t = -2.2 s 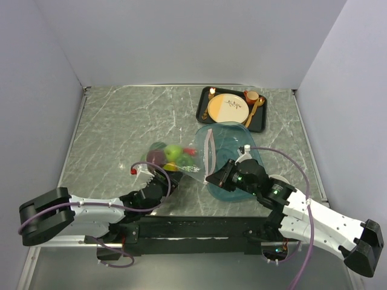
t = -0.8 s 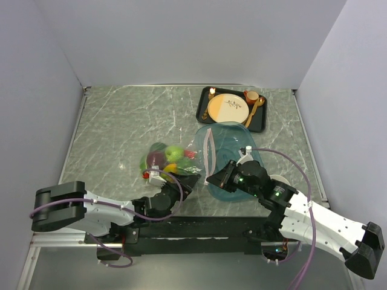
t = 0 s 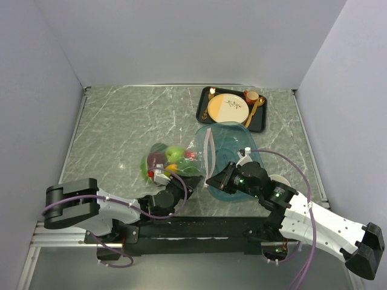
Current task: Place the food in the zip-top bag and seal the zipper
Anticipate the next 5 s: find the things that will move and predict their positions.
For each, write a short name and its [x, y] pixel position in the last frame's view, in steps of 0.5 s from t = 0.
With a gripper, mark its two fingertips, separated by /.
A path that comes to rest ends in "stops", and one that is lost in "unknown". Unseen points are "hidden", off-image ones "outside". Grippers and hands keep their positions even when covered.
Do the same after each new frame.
robot's left gripper: [201, 178]/[202, 176] [201, 178]/[201, 178] [202, 180]/[202, 180] [202, 184]/[202, 184] [201, 187]/[204, 184] [201, 185]/[204, 182] [200, 183]/[202, 180] [201, 184]/[203, 181] [203, 187]/[205, 184] stops

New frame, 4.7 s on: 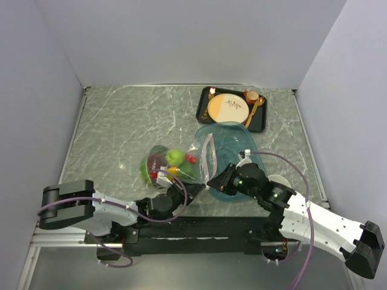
robot's left gripper: [205, 185]/[205, 185] [205, 185]/[205, 185] [204, 188]/[204, 188] [204, 192]/[204, 192] [201, 196]/[201, 196] [196, 198]/[199, 196] [204, 194]/[210, 191] [203, 191]/[205, 189] [202, 187]/[202, 187] [197, 188]/[197, 188] [196, 191]/[196, 191]
robot's right gripper: [207, 183]/[209, 184] [207, 184]/[207, 184] [207, 184]/[207, 184] [209, 183]/[209, 183] [212, 179]/[212, 179] [210, 175]/[210, 175] [208, 178]/[208, 178] [208, 178]/[208, 178] [207, 178]/[207, 178] stops

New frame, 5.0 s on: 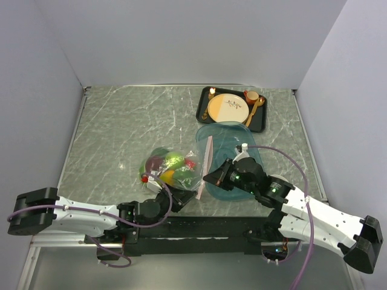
robot's left gripper: [196, 192]/[196, 192] [196, 195]/[196, 195] [195, 198]/[197, 197] [187, 183]/[198, 179] [193, 151]/[207, 146] [198, 167]/[205, 165] [202, 187]/[214, 187] [200, 182]/[214, 182] [208, 185]/[216, 186] [212, 186]/[212, 186] [210, 188]/[210, 188]
robot's right gripper: [205, 177]/[205, 177] [210, 172]/[210, 172] [211, 171]/[211, 171] [213, 175]/[213, 175] [212, 173]/[212, 173] [214, 176]/[214, 176] [212, 173]/[212, 173] stops

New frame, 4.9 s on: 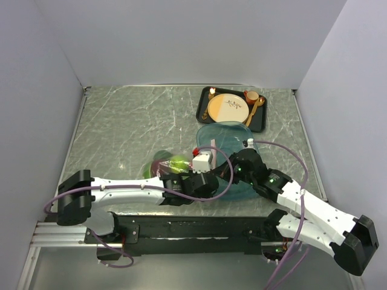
robot's left gripper: [211, 187]/[211, 187] [208, 189]/[208, 189] [206, 193]/[206, 193] [205, 194]/[205, 194] [204, 196]/[204, 196] [204, 196]/[204, 196] [204, 196]/[204, 196] [205, 196]/[205, 196] [200, 196]/[211, 198] [198, 191]/[217, 196] [203, 180]/[223, 185]
robot's right gripper: [214, 171]/[214, 171] [212, 168]/[212, 168] [213, 163]/[213, 163] [216, 158]/[216, 158] [218, 154]/[218, 154] [218, 152]/[218, 152] [218, 152]/[218, 152] [217, 152]/[218, 153] [218, 151]/[223, 154] [219, 150]/[231, 157] [224, 148]/[238, 156]

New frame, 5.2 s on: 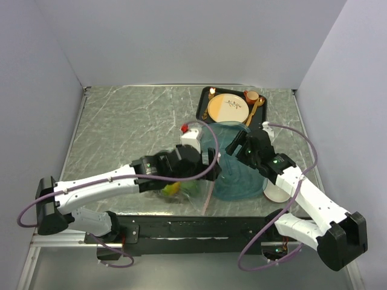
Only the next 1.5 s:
robot's left gripper: [199, 166]/[220, 169] [157, 129]/[177, 124] [128, 119]/[147, 110] [122, 116]/[141, 106]
robot's right gripper: [227, 148]/[243, 158] [248, 142]/[266, 152] [255, 140]/[273, 150] [254, 131]/[272, 140]

